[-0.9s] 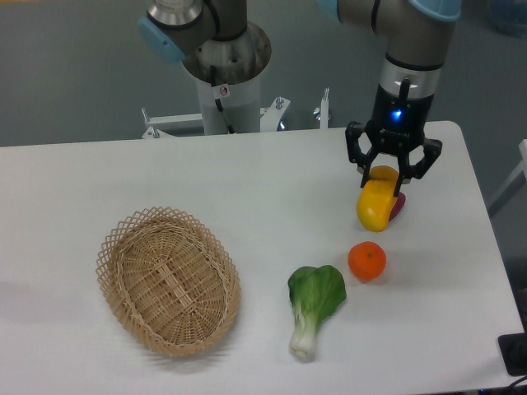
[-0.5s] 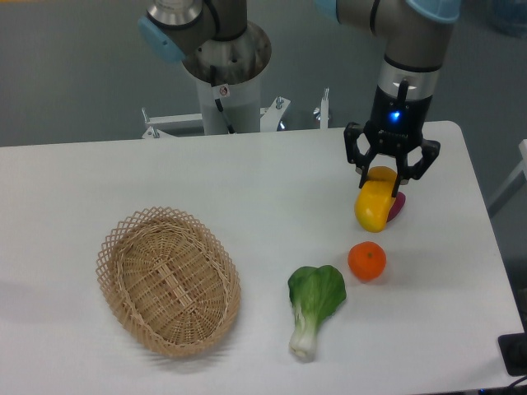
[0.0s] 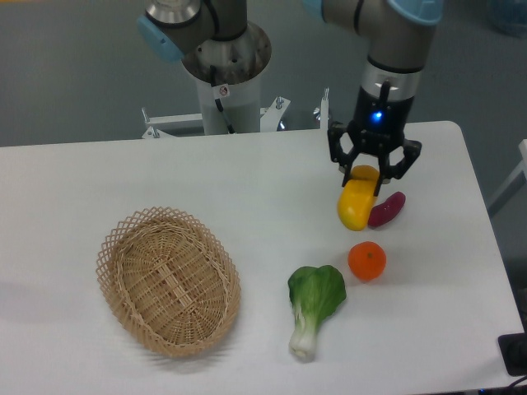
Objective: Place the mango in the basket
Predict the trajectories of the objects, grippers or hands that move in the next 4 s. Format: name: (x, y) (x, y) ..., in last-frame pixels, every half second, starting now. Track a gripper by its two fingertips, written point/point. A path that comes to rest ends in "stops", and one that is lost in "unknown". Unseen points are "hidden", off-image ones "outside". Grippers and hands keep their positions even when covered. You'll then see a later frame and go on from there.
yellow mango: (358, 197) (291, 230) (240, 261) (189, 293) (168, 296) (170, 296) (178, 301) stops
gripper: (374, 192)/(354, 186) (309, 217)/(288, 212) (239, 270)/(219, 268) (194, 290)/(174, 286) (180, 287)/(161, 282) (182, 286)/(163, 281) (203, 289)/(160, 278) (229, 287)/(182, 279) (302, 258)/(248, 250)

